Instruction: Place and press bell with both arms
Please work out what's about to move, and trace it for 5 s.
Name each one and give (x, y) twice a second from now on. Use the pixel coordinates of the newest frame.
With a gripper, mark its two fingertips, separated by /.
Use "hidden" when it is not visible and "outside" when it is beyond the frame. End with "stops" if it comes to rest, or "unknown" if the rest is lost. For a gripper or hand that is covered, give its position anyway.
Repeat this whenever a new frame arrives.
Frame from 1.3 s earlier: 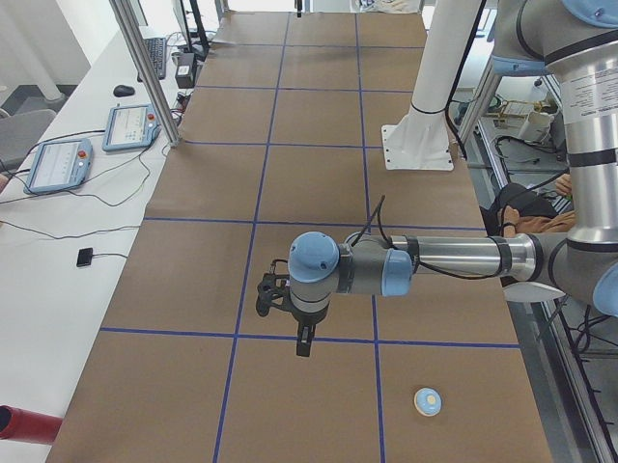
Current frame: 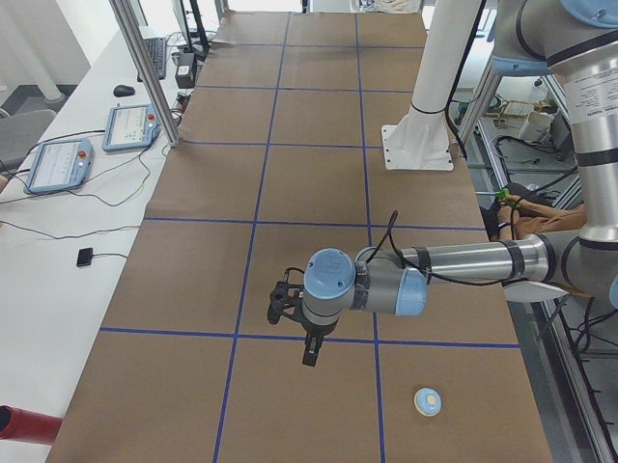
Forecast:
robot's left gripper: (310, 355)/(319, 320) (324, 362)/(329, 325) (369, 393)/(370, 357) (398, 406)/(398, 370) (406, 407)/(408, 371) (413, 417)/(417, 381) (414, 418)/(417, 382) (416, 413)/(417, 378) (419, 417)/(419, 381) stops
robot's right gripper: (305, 16)/(303, 8) (305, 17)/(303, 9) (305, 18)/(302, 11) (306, 21)/(303, 15) (307, 25)/(304, 19) stops

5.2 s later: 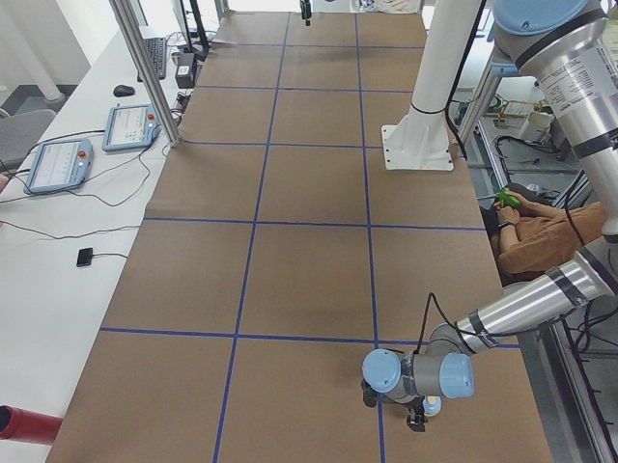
small blue bell: (428, 401) (428, 401) (428, 401) (420, 390) (406, 370) (374, 298) (341, 224) (309, 151) (307, 145) stops
robot's left gripper: (424, 419)/(423, 383) (426, 417)/(424, 381) (428, 418)/(426, 384) (424, 409)/(423, 383) (389, 345)/(389, 323) (344, 258)/(345, 239) (318, 189)/(319, 174) (306, 152)/(307, 140) (307, 146)/(308, 135) stops

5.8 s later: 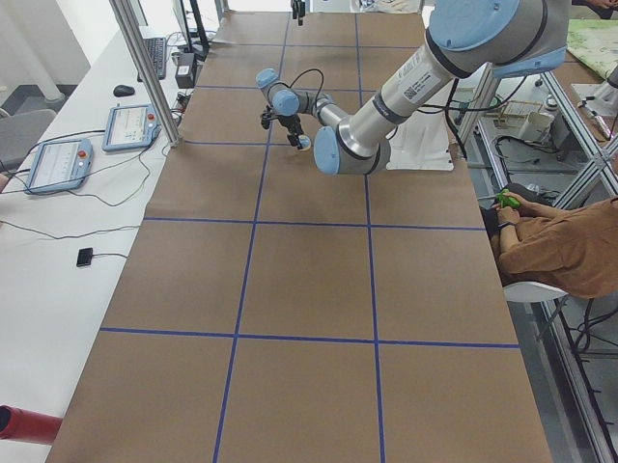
robot's left gripper: (301, 149)/(303, 136) (288, 141)/(289, 126) (282, 152)/(282, 134) (278, 187)/(280, 166) (283, 200)/(286, 178) (284, 201)/(287, 178) (283, 201)/(286, 179) (283, 200)/(286, 178) (283, 199)/(286, 176) (279, 209)/(285, 185) (272, 255)/(284, 230)
robot's right gripper: (301, 28)/(296, 22) (293, 34)/(289, 28) (283, 57)/(282, 50) (290, 102)/(292, 93) (294, 131)/(297, 124) (299, 136)/(299, 136) (301, 138)/(301, 138) (303, 140)/(303, 140) (301, 131)/(301, 131) (296, 92)/(296, 92) (292, 51)/(292, 51)

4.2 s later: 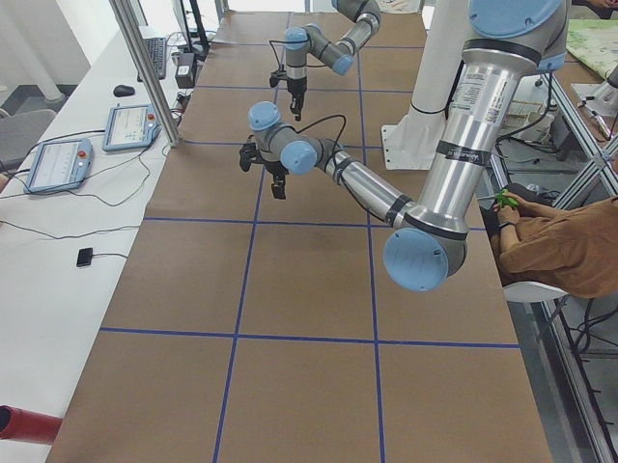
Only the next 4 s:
robot's left gripper: (283, 199)/(286, 176) (277, 221)/(284, 197) (269, 271)/(283, 245) (266, 293)/(281, 265) (265, 298)/(280, 269) (269, 305)/(282, 276) (275, 312)/(287, 282) (276, 321)/(286, 289) (281, 323)/(289, 290)
robot's right gripper: (298, 121)/(298, 121) (294, 78)/(294, 78) (294, 39)/(294, 39) (302, 22)/(302, 19) (304, 18)/(303, 11) (304, 17)/(302, 9) (302, 17)/(299, 10) stops

